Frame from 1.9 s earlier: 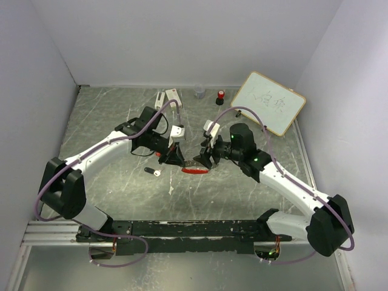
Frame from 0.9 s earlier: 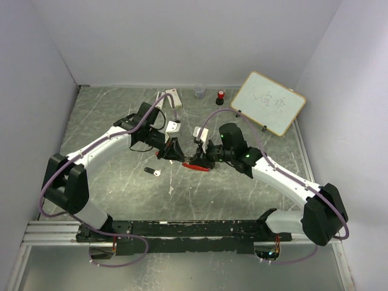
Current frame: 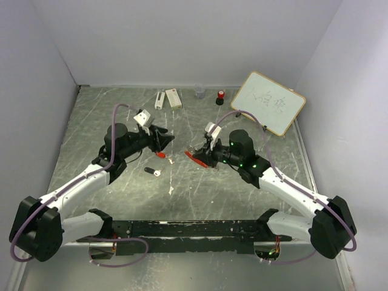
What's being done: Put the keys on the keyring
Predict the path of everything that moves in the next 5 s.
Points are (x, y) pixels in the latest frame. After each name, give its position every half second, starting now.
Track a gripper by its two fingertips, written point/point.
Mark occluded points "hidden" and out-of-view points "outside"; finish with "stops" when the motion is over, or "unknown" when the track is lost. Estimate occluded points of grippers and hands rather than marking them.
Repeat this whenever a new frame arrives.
metal keyring holder with red handle: (199, 158) (195, 153) (193, 152) (193, 153) (194, 156) (195, 160) (196, 163) (196, 166) (196, 163) (195, 156) (194, 149)
robot's left gripper: (167, 130)/(174, 136) (174, 136)/(179, 143) (183, 144)/(186, 152) (184, 145)/(187, 152) (184, 141)/(187, 147) (184, 142)/(187, 147) (188, 149)/(190, 155) (192, 155)/(192, 155) (186, 142)/(190, 150) (172, 143)/(178, 150) (171, 148)/(177, 154)
robot's right gripper: (193, 155)/(195, 153) (189, 151)/(190, 149) (188, 151)/(189, 149) (188, 151)/(189, 149) (188, 159)/(189, 157) (189, 159)/(189, 157) (189, 159)/(190, 157) (191, 161)/(191, 159) (190, 160)/(191, 158) (192, 153)/(193, 151) (192, 145)/(193, 143)

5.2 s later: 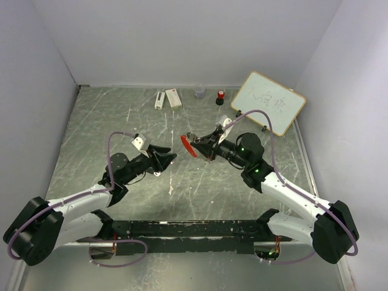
robot's left gripper: (170, 148)/(176, 154) (167, 150)/(173, 154) (168, 151)/(174, 155) (166, 153)/(173, 155) (160, 160)/(166, 161) (149, 167)/(156, 166) (149, 173)/(157, 171) (151, 171)/(159, 168) (153, 167)/(161, 166) (151, 164)/(159, 163) (150, 169)/(158, 168)
robot's right gripper: (192, 142)/(193, 140) (194, 143)/(195, 141) (195, 145)/(197, 143) (195, 144)/(197, 142) (196, 144)/(197, 142) stops

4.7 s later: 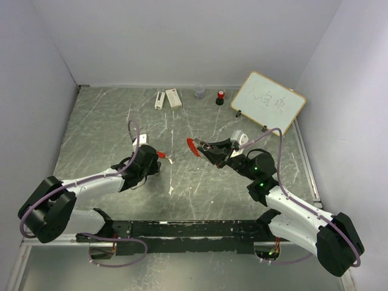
robot's left gripper: (150, 165)/(158, 164) (151, 171)/(159, 170) (153, 169)/(160, 169) (153, 170)/(158, 170) (153, 171)/(156, 171) (153, 171)/(155, 171) (153, 171)/(156, 171) (153, 170)/(157, 170) (153, 170)/(157, 170) (153, 169)/(157, 169) (156, 164)/(156, 164)

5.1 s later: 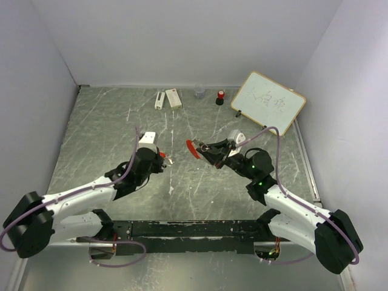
key with black tag: (165, 165) (185, 174) (190, 176) (192, 176) (194, 176) (195, 175) (196, 175) (196, 173) (196, 173) (198, 172) (199, 171)
robot's left gripper: (162, 157)/(162, 157) (186, 166)/(186, 166) (192, 169)/(192, 169) (194, 171)/(194, 171) (197, 171)/(197, 171) (199, 170)/(199, 170) (199, 169)/(199, 169) stops

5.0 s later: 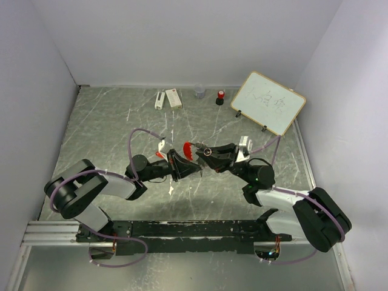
metal keyring holder with red handle: (195, 154) (194, 154) (194, 154) (194, 154) (194, 154) (195, 153) (197, 151) (198, 150) (196, 146) (195, 142) (195, 138)
key with black tag: (199, 171) (200, 172) (200, 172) (200, 172) (200, 172) (200, 170) (200, 168) (200, 167) (202, 165) (201, 162) (202, 160)
robot's left gripper: (200, 167)/(200, 167) (200, 167)/(200, 167) (201, 168)/(201, 168) (200, 167)/(200, 167) (200, 167)/(200, 167) (200, 166)/(200, 166) (200, 165)/(200, 166) (194, 163)/(196, 165) (189, 158)/(191, 162) (190, 158)/(192, 162) (194, 157)/(197, 162)
robot's right gripper: (197, 150)/(198, 148) (197, 150)/(197, 148) (196, 150)/(197, 148) (197, 150)/(197, 148) (197, 149)/(198, 147) (198, 149)/(199, 147) (199, 149)/(200, 147) (200, 146)/(200, 143) (199, 143)/(200, 141) (197, 136)/(198, 134) (197, 132)/(198, 130)

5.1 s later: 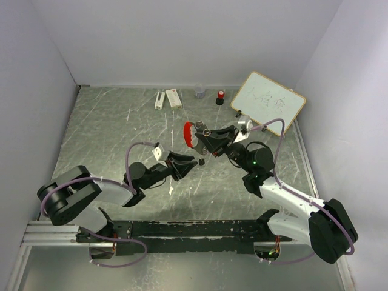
metal keyring holder with red handle: (195, 137) (198, 133) (200, 130) (202, 129) (203, 129) (203, 130) (204, 130) (206, 131) (209, 132) (212, 131) (216, 130)
key with black tag: (202, 160) (200, 159) (199, 158) (198, 155) (198, 156) (199, 157) (200, 157) (199, 155) (195, 152) (195, 150) (198, 144)
robot's left gripper: (194, 157)/(197, 162) (189, 155)/(193, 160) (183, 153)/(187, 158) (186, 157)/(192, 164) (190, 158)/(198, 169) (196, 154)/(202, 165) (200, 154)/(204, 161) (202, 158)/(202, 158) (197, 153)/(197, 153) (197, 150)/(197, 150) (200, 143)/(200, 143)
robot's right gripper: (197, 132)/(198, 130) (199, 128)/(200, 127) (207, 121)/(207, 121) (209, 119)/(209, 119) (209, 120)/(209, 120) (210, 121)/(210, 121) (210, 121)/(211, 122) (213, 122)/(214, 122) (216, 122)/(216, 123) (219, 124)/(219, 124) (223, 124)/(223, 125)

